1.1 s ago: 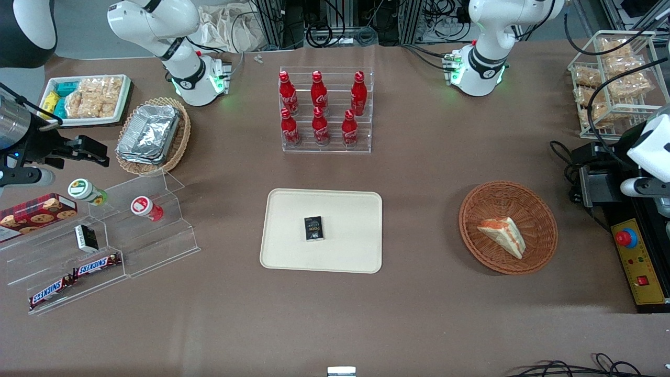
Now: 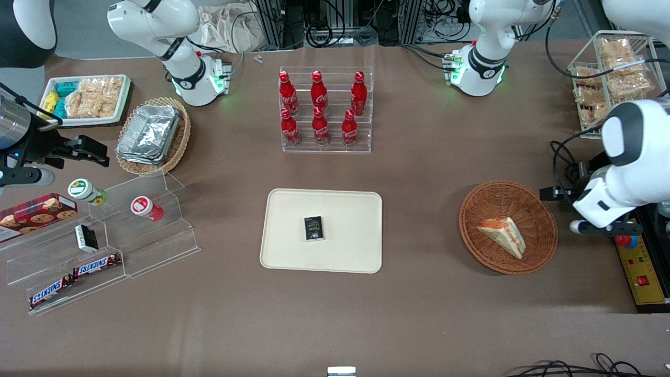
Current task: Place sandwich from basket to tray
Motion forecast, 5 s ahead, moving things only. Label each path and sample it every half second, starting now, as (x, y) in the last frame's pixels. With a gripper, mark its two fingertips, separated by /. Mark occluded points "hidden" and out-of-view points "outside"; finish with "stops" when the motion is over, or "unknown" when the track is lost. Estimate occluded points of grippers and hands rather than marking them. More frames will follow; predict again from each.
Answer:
triangular wrapped sandwich: (504, 235) (504, 235) (504, 235) (504, 235) (504, 235) (506, 230) (514, 215) (494, 201) (418, 208) (373, 224) (368, 225)
gripper: (542, 200)/(577, 201) (520, 211)/(552, 204) (504, 228)/(529, 216) (499, 236)/(520, 220) (498, 241)/(517, 225) (504, 238)/(512, 231) (517, 212)/(521, 209) (503, 197)/(508, 195) (416, 201)/(422, 200) (371, 218)/(376, 218) (364, 224)/(377, 225)

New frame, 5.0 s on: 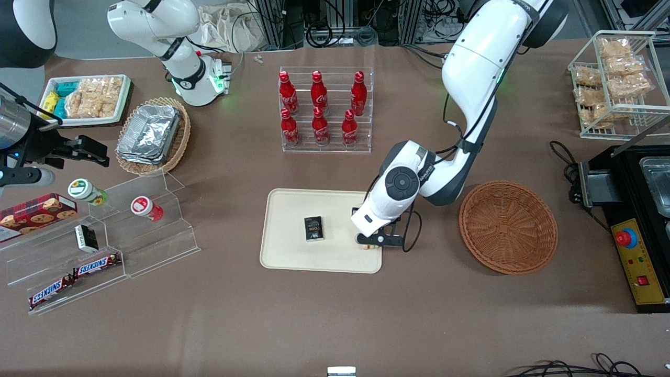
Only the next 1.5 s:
gripper: (364, 224)/(377, 225) (360, 221)/(388, 222) (404, 213)/(436, 212) (473, 194)/(507, 200)

